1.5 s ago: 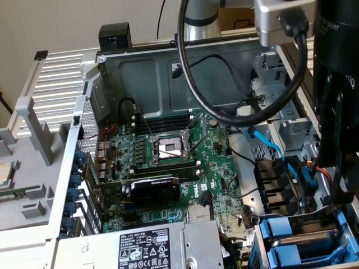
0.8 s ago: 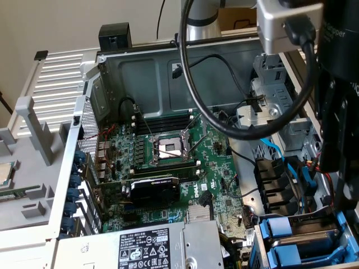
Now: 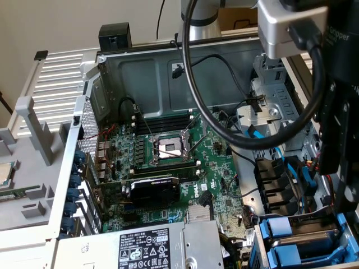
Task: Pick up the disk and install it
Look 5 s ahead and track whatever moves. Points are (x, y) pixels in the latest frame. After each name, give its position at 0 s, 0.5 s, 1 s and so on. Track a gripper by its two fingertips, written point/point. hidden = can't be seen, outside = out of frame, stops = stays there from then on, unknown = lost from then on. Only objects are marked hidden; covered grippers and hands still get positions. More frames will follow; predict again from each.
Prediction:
black two-finger gripper: (325, 174)/(342, 212) (324, 176)/(342, 214) (323, 178)/(341, 216) (322, 181)/(340, 218) (321, 183)/(340, 220) (320, 184)/(339, 221) (319, 185)/(338, 221) (318, 185)/(338, 222) (318, 183)/(339, 222) (322, 187)/(342, 226) (325, 191)/(344, 230)

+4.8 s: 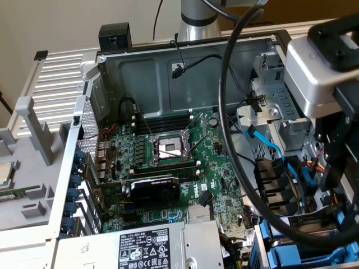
black two-finger gripper: (325, 189)/(344, 229) (325, 193)/(344, 233) (326, 197)/(345, 237) (326, 201)/(345, 241) (326, 200)/(345, 241) (326, 196)/(344, 239) (326, 192)/(342, 235) (325, 191)/(341, 235) (324, 192)/(341, 235) (323, 193)/(340, 236) (322, 194)/(339, 237)

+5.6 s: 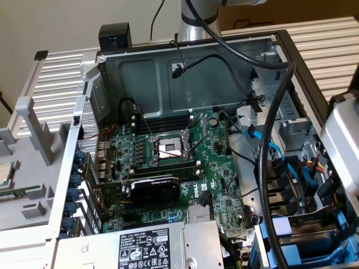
black two-finger gripper: (320, 195)/(337, 238) (317, 195)/(334, 237) (316, 195)/(333, 236) (316, 196)/(332, 235) (317, 198)/(333, 232) (316, 197)/(330, 230) (314, 197)/(328, 229) stops

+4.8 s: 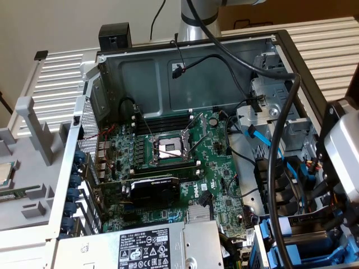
black two-finger gripper: (312, 196)/(326, 228) (313, 197)/(327, 229) (314, 198)/(328, 230) (314, 198)/(328, 230) (313, 198)/(327, 230) (313, 198)/(327, 230) (312, 199)/(326, 231) (312, 200)/(325, 230) (312, 202)/(325, 229) (311, 204)/(324, 228) (311, 206)/(323, 226)

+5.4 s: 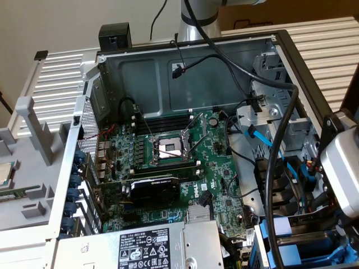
black two-finger gripper: (311, 207)/(321, 224) (311, 208)/(319, 222) (311, 208)/(318, 221) (311, 208)/(318, 221) (311, 208)/(318, 220) (312, 207)/(319, 220) (313, 205)/(319, 218) (314, 203)/(320, 215) (314, 199)/(320, 211) stops

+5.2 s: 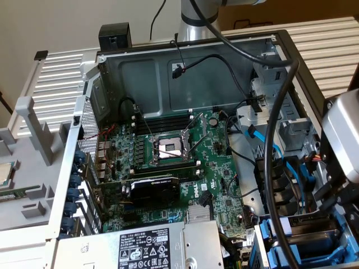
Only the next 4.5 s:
black two-finger gripper: (316, 197)/(322, 209) (317, 198)/(323, 210) (319, 199)/(325, 212) (322, 201)/(328, 214) (323, 202)/(330, 216) (324, 203)/(331, 216) (325, 203)/(332, 216) (325, 203)/(332, 216) (326, 202)/(332, 215) (325, 200)/(332, 213)

